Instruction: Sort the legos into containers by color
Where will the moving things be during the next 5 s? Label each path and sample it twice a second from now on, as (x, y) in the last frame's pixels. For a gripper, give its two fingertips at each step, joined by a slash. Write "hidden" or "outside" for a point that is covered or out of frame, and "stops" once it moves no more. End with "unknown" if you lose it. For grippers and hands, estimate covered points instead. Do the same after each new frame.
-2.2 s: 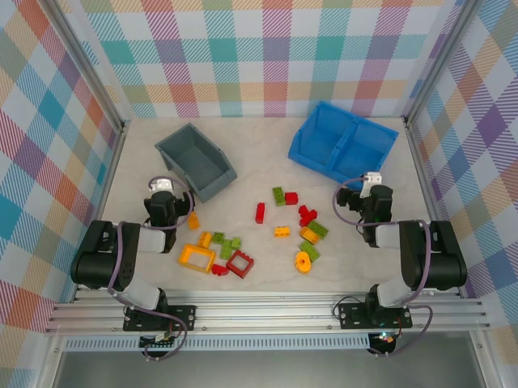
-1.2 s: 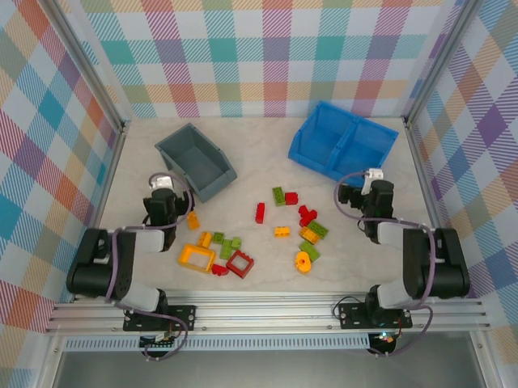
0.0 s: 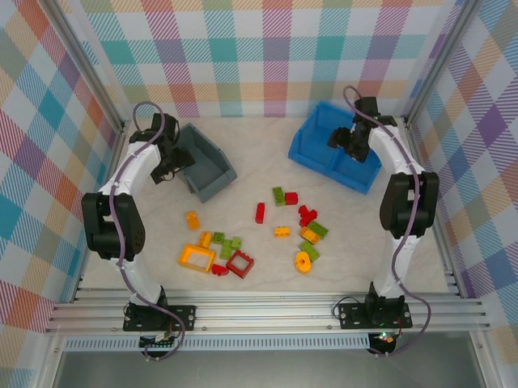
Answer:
gray bin: (196, 162) (198, 163) (205, 167) (215, 165) (225, 161) stops
blue two-compartment bin: (343, 147) (337, 150) (312, 160) (301, 162) (298, 158) stops
yellow window frame lego: (197, 258) (197, 258) (197, 258) (197, 258) (197, 258) (197, 258) (197, 258) (197, 258) (197, 258) (196, 254) (212, 198)
long red lego brick: (260, 213) (260, 213) (260, 213) (259, 221) (258, 231) stops
long green lego brick: (278, 196) (278, 198) (275, 207) (273, 216) (273, 223) (273, 223) (273, 223) hidden hidden hidden hidden
square red lego brick: (291, 198) (291, 199) (291, 204) (289, 213) (287, 222) (287, 222) (287, 222) hidden hidden hidden hidden
robot's left gripper: (164, 177)/(186, 165) (168, 179)/(183, 173) (182, 175)/(185, 174) (194, 177)/(196, 177) (205, 163)/(207, 163) (203, 164)/(211, 163) (178, 145)/(196, 141) (182, 233)/(194, 226) (186, 271)/(193, 263) (194, 266)/(195, 265) (200, 195)/(200, 195)
robot's right gripper: (333, 146)/(351, 155) (334, 150)/(343, 153) (312, 158)/(318, 158) (299, 180)/(305, 180) (294, 163)/(300, 162) (286, 164)/(297, 164) (285, 142)/(302, 143) (251, 220)/(264, 210) (248, 259)/(260, 245) (246, 257)/(258, 244) (247, 226)/(263, 215)

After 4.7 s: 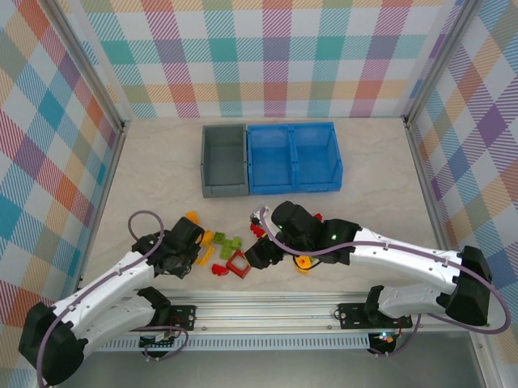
yellow window frame lego: (196, 251) (224, 162) (228, 151) (231, 159) stops
red window frame lego: (240, 264) (240, 264) (240, 264) (240, 264) (240, 264) (240, 264) (240, 264) (241, 258) (265, 203) (265, 158) (266, 162)
robot's left gripper: (190, 257)/(190, 257) (215, 157)/(215, 157) (218, 154)/(218, 154) (221, 155)/(224, 155) (214, 152)/(224, 150) (185, 210)/(203, 205) (186, 243)/(203, 238) (187, 243)/(203, 238) (206, 221)/(220, 215) (231, 192)/(246, 188) (237, 188)/(252, 186)
robot's right gripper: (246, 255)/(259, 242) (247, 185)/(266, 178) (247, 176)/(267, 171) (249, 185)/(269, 181) (255, 207)/(269, 202) (244, 254)/(256, 244) (243, 262)/(253, 253) (245, 258)/(249, 254) (273, 208)/(278, 207) (272, 158)/(277, 158) (267, 159)/(279, 158)

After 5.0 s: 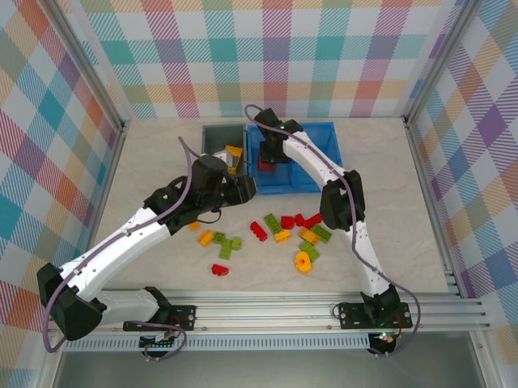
long green lego brick: (309, 251) (309, 251) (309, 251) (309, 251) (309, 251) hidden (309, 252) (308, 251) (308, 243) (315, 189) (310, 175)
round yellow lego: (303, 262) (303, 262) (303, 262) (303, 262) (303, 262) (298, 262) (289, 262) stops
robot's left gripper: (237, 188)/(252, 185) (227, 197)/(243, 194) (257, 225)/(272, 226) (267, 236)/(282, 238) (266, 234)/(281, 236) (265, 234)/(281, 235) (264, 234)/(279, 236) (261, 240)/(276, 241) (253, 238)/(268, 238) (271, 196)/(290, 197) (260, 200)/(278, 201)
robot's right gripper: (267, 159)/(279, 158) (273, 133)/(287, 133) (316, 216)/(336, 218) (316, 239)/(335, 243) (314, 252)/(328, 254) (308, 261)/(325, 262) (301, 255)/(319, 254) (301, 255)/(317, 253) (302, 251)/(311, 249) (313, 180)/(321, 181) (305, 173)/(318, 174)

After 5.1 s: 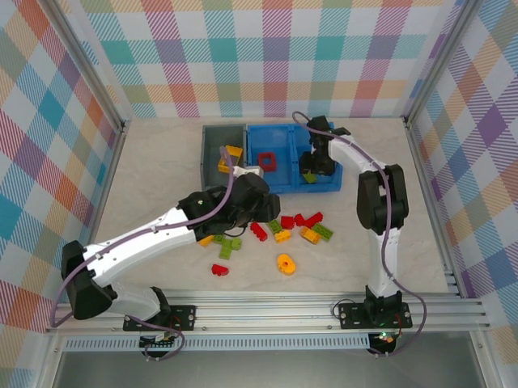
yellow stepped lego: hidden (193, 220) (193, 220) (193, 220) hidden hidden (217, 150) (215, 155) stops
robot's left gripper: (255, 202)/(274, 202) (202, 197)/(221, 190) (185, 223)/(205, 215) (188, 222)/(201, 218) (190, 215)/(198, 213) (213, 151)/(221, 150) (211, 147)/(219, 146) (212, 145)/(226, 143) (211, 170)/(227, 167) (190, 232)/(204, 227) (194, 233)/(208, 228)
robot's right gripper: (304, 172)/(319, 173) (291, 182)/(308, 179) (248, 251)/(264, 237) (221, 255)/(238, 237) (227, 243)/(245, 227) (228, 187)/(251, 178) (221, 181)/(245, 172) (236, 190)/(260, 182) (255, 217)/(271, 208) (251, 229)/(262, 221) (254, 231)/(260, 228)

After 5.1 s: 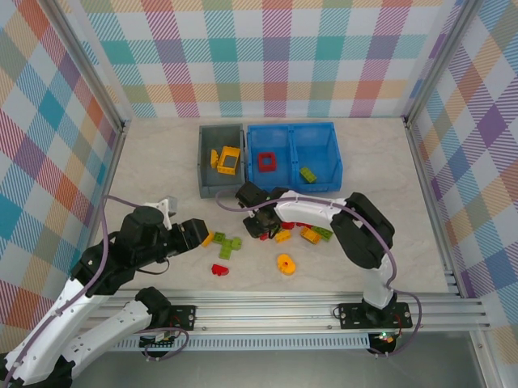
small yellow lego brick: (206, 238) (206, 238) (206, 238) (206, 238) (206, 238) hidden hidden (205, 238) (210, 212) (216, 178) (214, 176)
long red lego brick: (260, 230) (268, 168) (273, 162) (284, 167) stops
robot's left gripper: (194, 233)/(208, 227) (223, 200)/(238, 195) (246, 174)/(261, 170) (237, 179)/(252, 175) (202, 228)/(221, 222) (195, 244)/(214, 246) (195, 240)/(211, 244) (201, 237)/(211, 239) (203, 205)/(213, 206) (214, 172)/(222, 173) (207, 174)/(222, 174)
robot's right gripper: (254, 230)/(259, 227) (270, 152)/(276, 151) (274, 154)/(279, 152) (266, 149)/(278, 146) (254, 170)/(273, 162) (256, 240)/(272, 233) (249, 237)/(265, 232) (248, 238)/(264, 233) (250, 222)/(268, 216) (245, 196)/(265, 190) (251, 196)/(271, 192)

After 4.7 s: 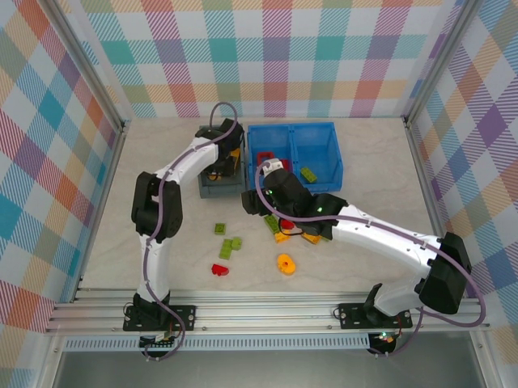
small square green lego: (219, 229) (219, 229) (219, 229) hidden hidden hidden hidden (312, 175) (326, 178) stops
robot's left gripper: (210, 172)/(220, 173) (209, 167)/(225, 166) (249, 208)/(266, 211) (172, 228)/(191, 222) (153, 233)/(172, 226) (158, 232)/(177, 226) (225, 210)/(246, 211) (274, 202)/(294, 206) (276, 204)/(296, 207) (210, 246)/(230, 241) (207, 275)/(223, 258)
robot's right gripper: (246, 195)/(266, 189) (268, 198)/(290, 196) (320, 218)/(340, 225) (230, 229)/(251, 224) (211, 228)/(229, 225) (220, 229)/(229, 228) (296, 173)/(305, 176) (313, 165)/(321, 166) (313, 171)/(327, 173) (276, 172)/(293, 169) (250, 257)/(260, 244)

